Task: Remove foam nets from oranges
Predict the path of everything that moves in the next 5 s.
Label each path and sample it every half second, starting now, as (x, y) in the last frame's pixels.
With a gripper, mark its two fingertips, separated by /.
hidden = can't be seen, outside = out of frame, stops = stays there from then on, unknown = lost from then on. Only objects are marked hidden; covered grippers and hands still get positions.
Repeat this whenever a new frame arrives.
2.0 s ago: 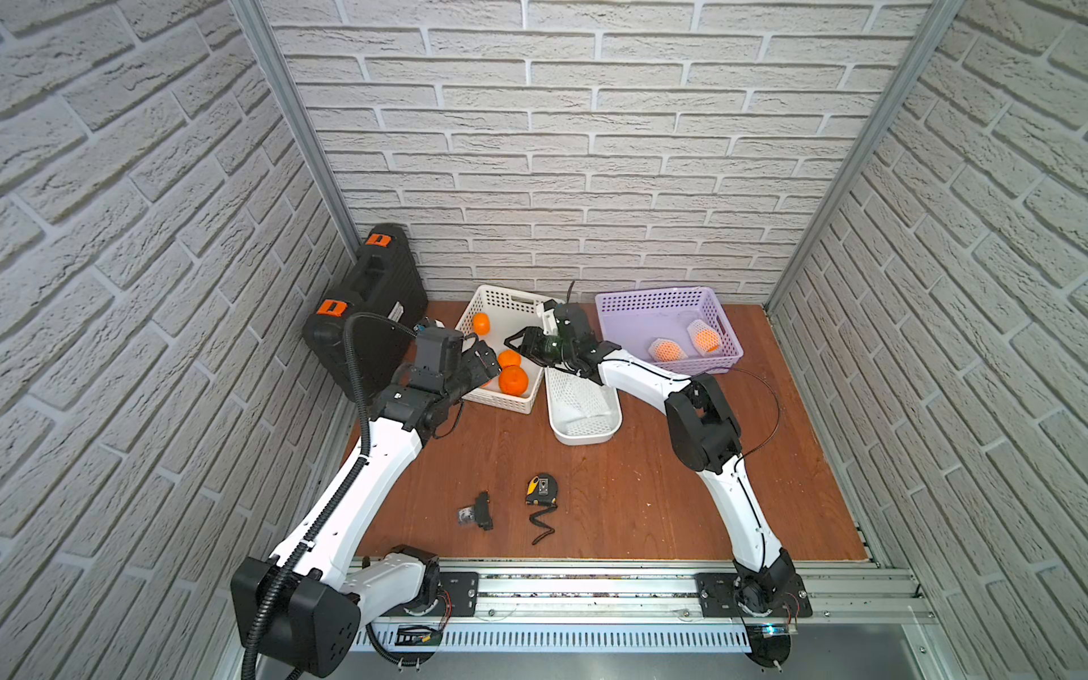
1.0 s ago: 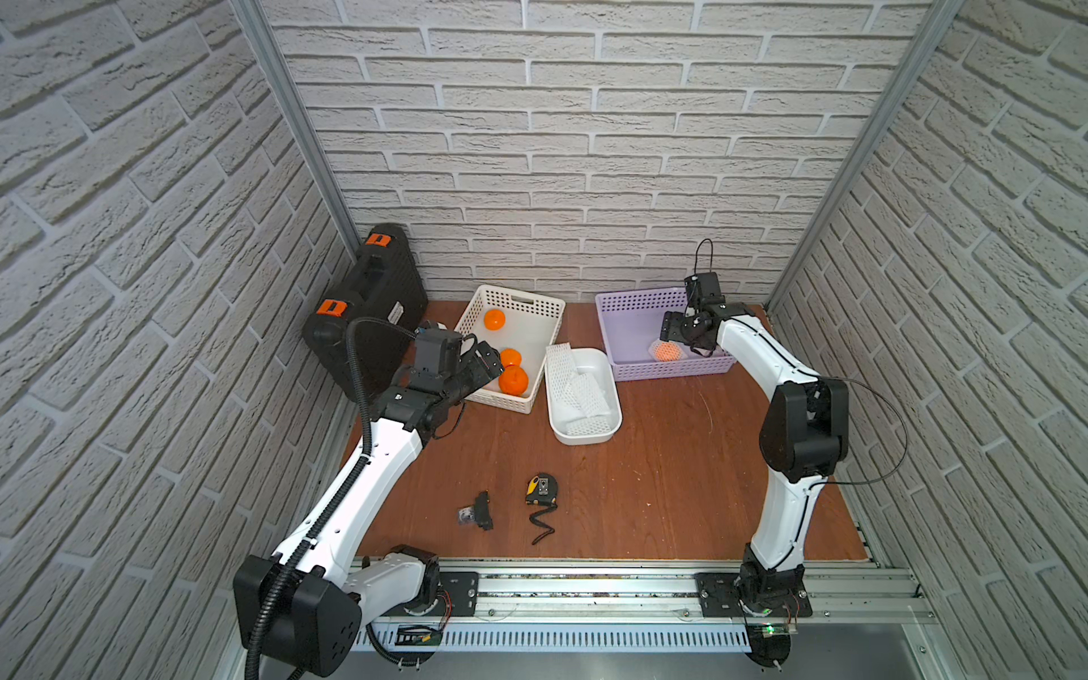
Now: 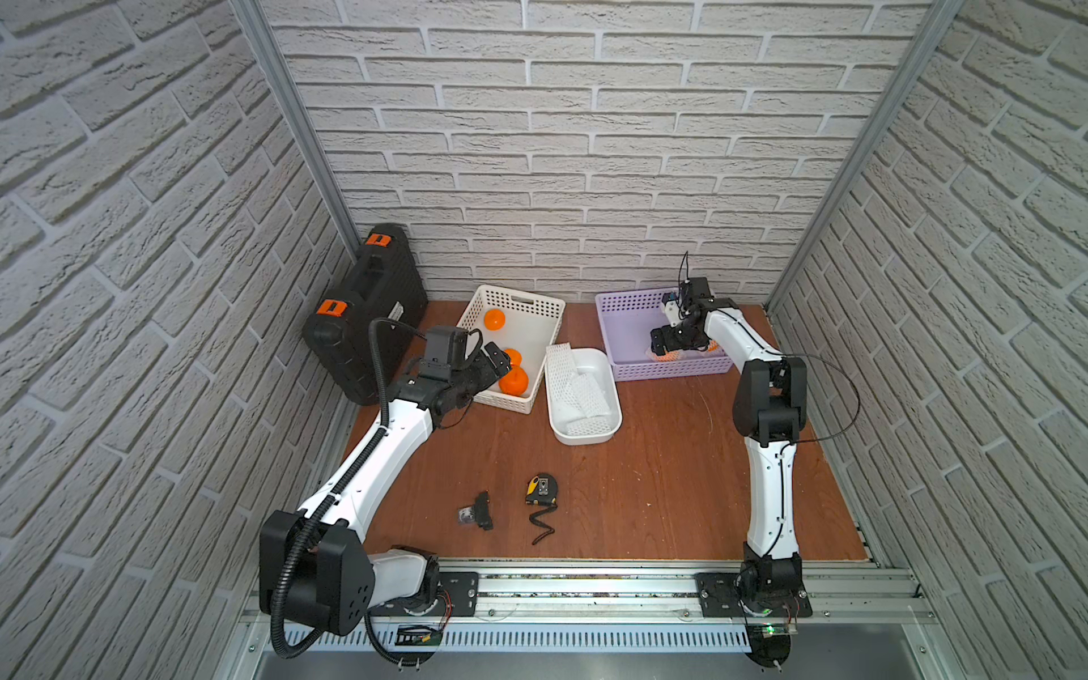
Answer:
robot's left gripper: (475, 383)/(508, 358) (478, 383)/(509, 356) (481, 384)/(511, 357) (483, 385)/(511, 357) (482, 384)/(510, 356) (483, 383)/(510, 354) (485, 381)/(512, 353) (486, 382)/(512, 353) (487, 383)/(514, 354) (488, 383)/(514, 354) (503, 373)/(526, 346)
robot's right gripper: (656, 349)/(686, 343) (652, 349)/(679, 347) (654, 357)/(681, 351) (657, 359)/(679, 351) (655, 355)/(674, 350) (652, 347)/(669, 348) (651, 338)/(671, 345) (643, 344)/(668, 346) (642, 355)/(666, 352) (641, 350)/(662, 347) (647, 344)/(668, 341)

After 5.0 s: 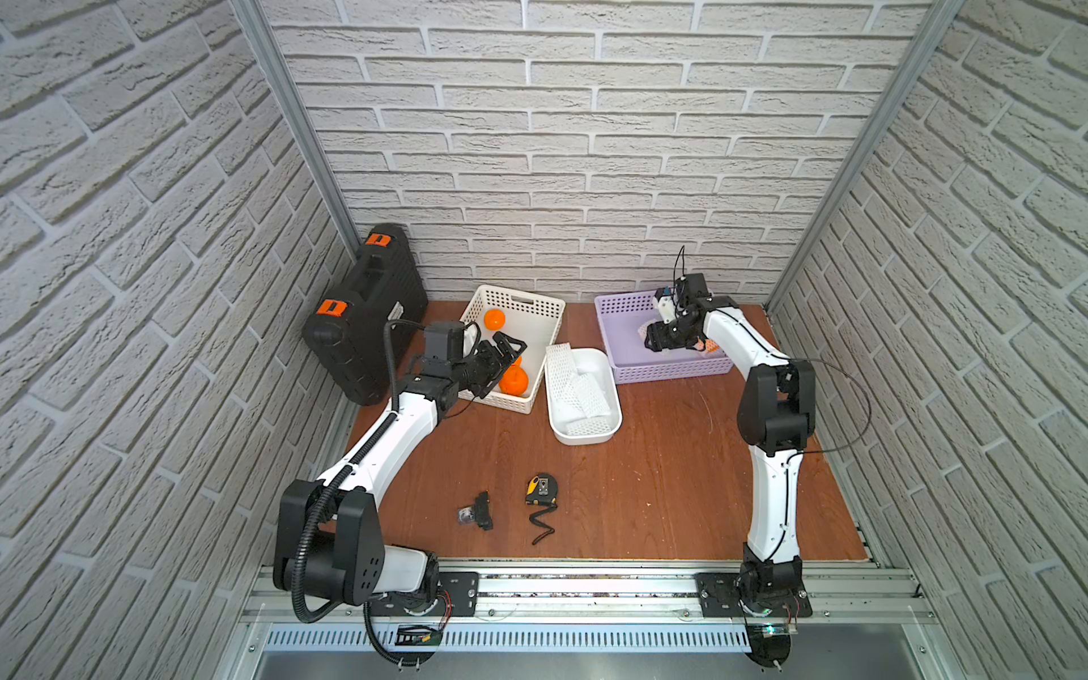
orange: (653, 338) (632, 343) (611, 348) (593, 365) (589, 372) (588, 373) (585, 372) stops
white foam net: (651, 337) (630, 341) (609, 346) (592, 363) stops
robot's left gripper: (503, 373)/(526, 346) (551, 367)/(569, 343) (576, 375)/(592, 350) (585, 376)/(600, 351) (589, 377)/(601, 357) (593, 381)/(604, 362) (594, 380)/(601, 366) (577, 374)/(584, 360) (576, 365)/(580, 350) (581, 367)/(586, 353) (583, 369)/(588, 355)
robot's right gripper: (647, 344)/(668, 341) (627, 333)/(649, 323) (608, 363)/(628, 348) (590, 383)/(608, 365) (584, 386)/(603, 367) (582, 389)/(601, 371) (581, 391)/(604, 370) (590, 388)/(619, 369) (628, 388)/(631, 388) (600, 378)/(601, 379) (595, 369)/(596, 369)

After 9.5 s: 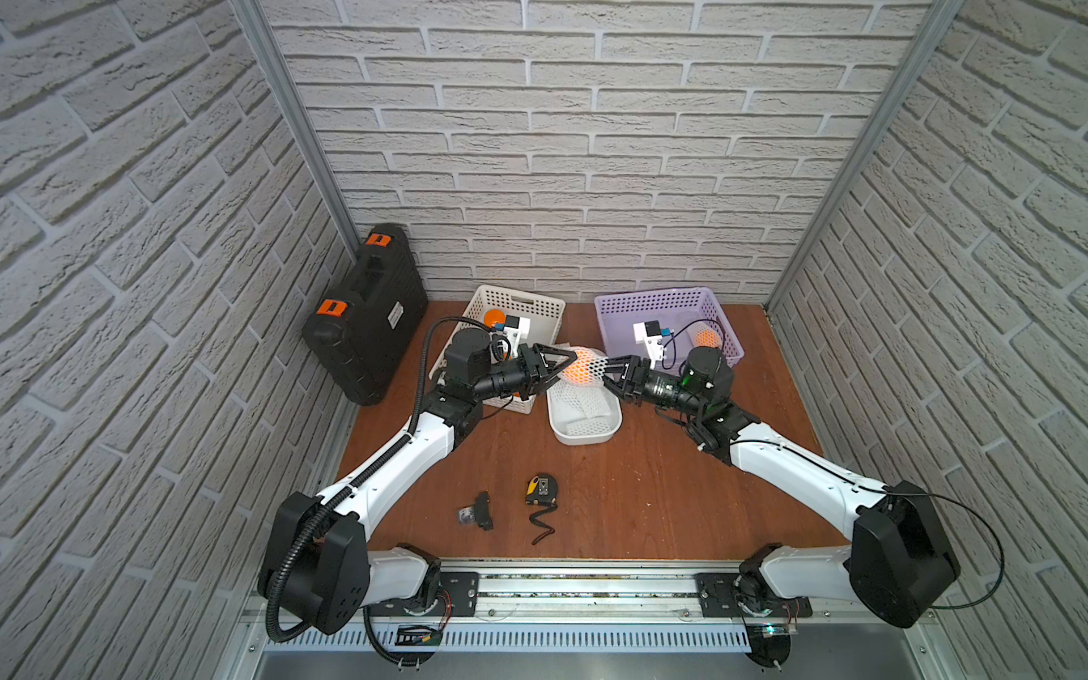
orange: (580, 367) (582, 367) (584, 367) (591, 370) (600, 381) (634, 386) (651, 393) stops
white foam net: (585, 367) (586, 367) (588, 367) (588, 366) (571, 360) (566, 369) (575, 386) (577, 390) stops
robot's left gripper: (570, 367)/(575, 357) (573, 366)/(578, 355) (578, 369)/(583, 358) (575, 364)/(577, 361) (556, 351)/(557, 348) (551, 360)/(553, 358) (579, 377)/(581, 376) (587, 379)/(592, 378) (573, 382)/(599, 380) (569, 370)/(606, 369) (563, 348)/(602, 348)
robot's right gripper: (588, 366)/(591, 373) (586, 367)/(589, 375) (587, 370)/(589, 376) (593, 373)/(597, 378) (598, 384)/(604, 389) (631, 390)/(641, 392) (646, 398)/(660, 399) stops

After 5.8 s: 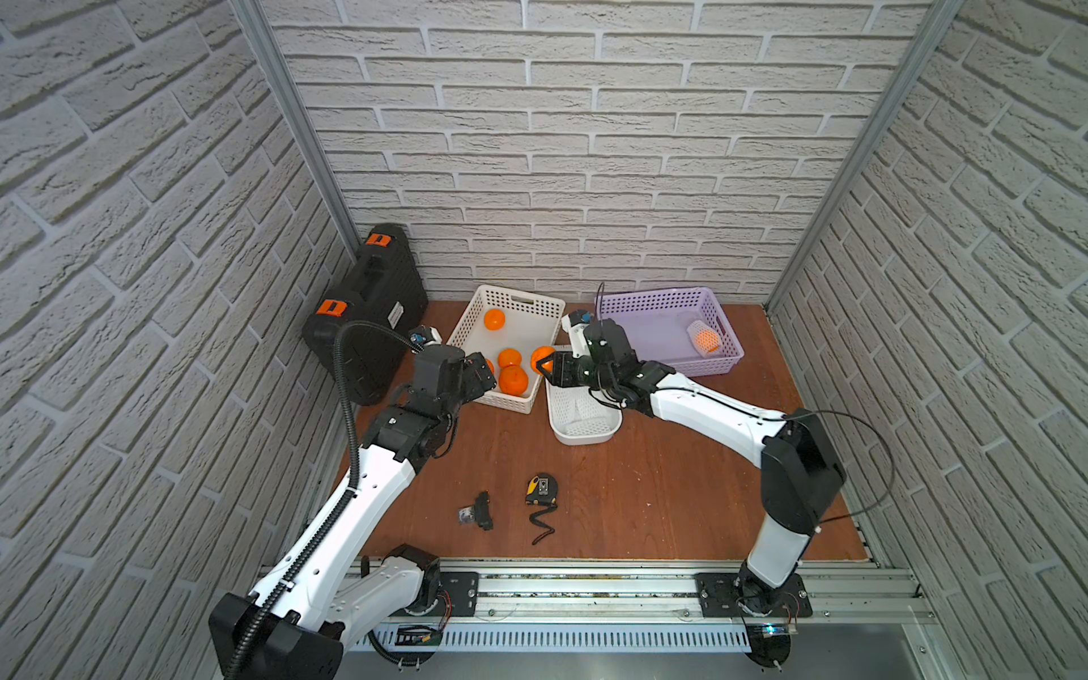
orange: (544, 359) (545, 345) (545, 331) stops
robot's left gripper: (440, 379)/(483, 360) (450, 380)/(490, 359) (453, 381)/(493, 360) (458, 383)/(496, 361) (463, 383)/(501, 362) (468, 386)/(506, 366) (470, 387)/(507, 366) stops
robot's right gripper: (539, 364)/(554, 364) (513, 337)/(530, 339) (519, 329)/(537, 332) (655, 296)/(686, 308) (694, 322)/(734, 328) (690, 341)/(727, 338) (687, 342)/(721, 338) (689, 346)/(722, 340) (690, 341)/(724, 334) (688, 343)/(720, 336) (688, 343)/(715, 337)

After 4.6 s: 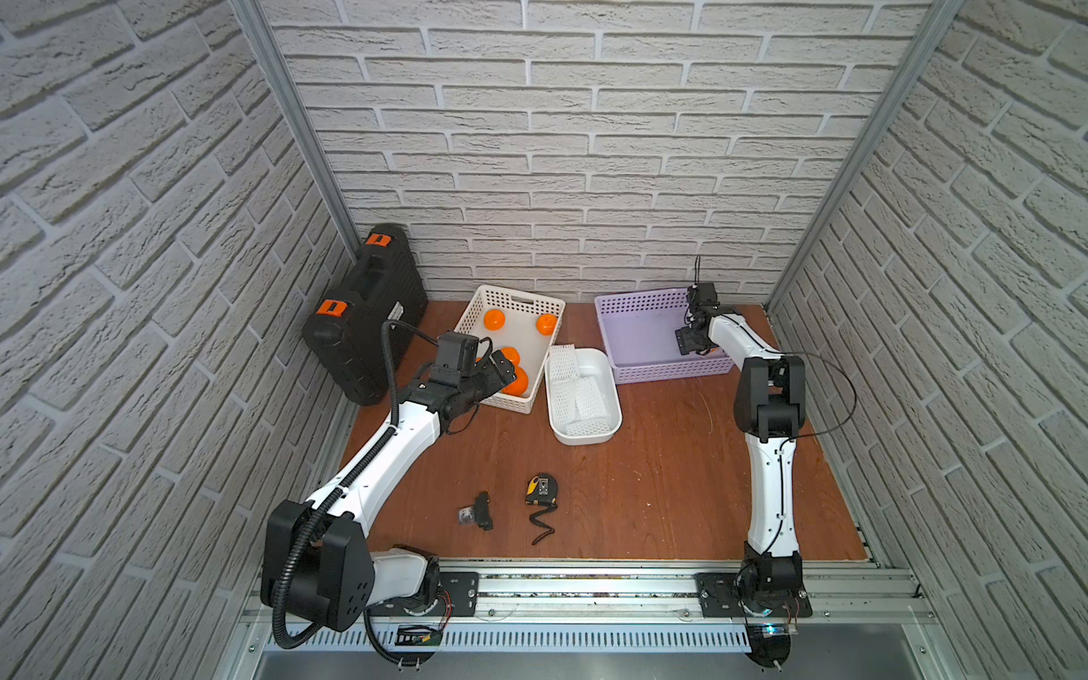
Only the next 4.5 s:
robot's left gripper: (477, 389)/(511, 366) (478, 388)/(512, 365) (480, 387)/(513, 364) (480, 387)/(513, 364) (488, 379)/(519, 356) (528, 371)/(552, 349) (571, 375)/(589, 352) (579, 383)/(595, 359) (589, 395)/(605, 370) (595, 390)/(609, 365)
robot's right gripper: (688, 345)/(719, 338) (688, 343)/(714, 337) (683, 346)/(713, 339) (684, 345)/(707, 341) (682, 323)/(705, 322) (665, 319)/(690, 316) (606, 366)/(629, 354) (596, 383)/(616, 369) stops

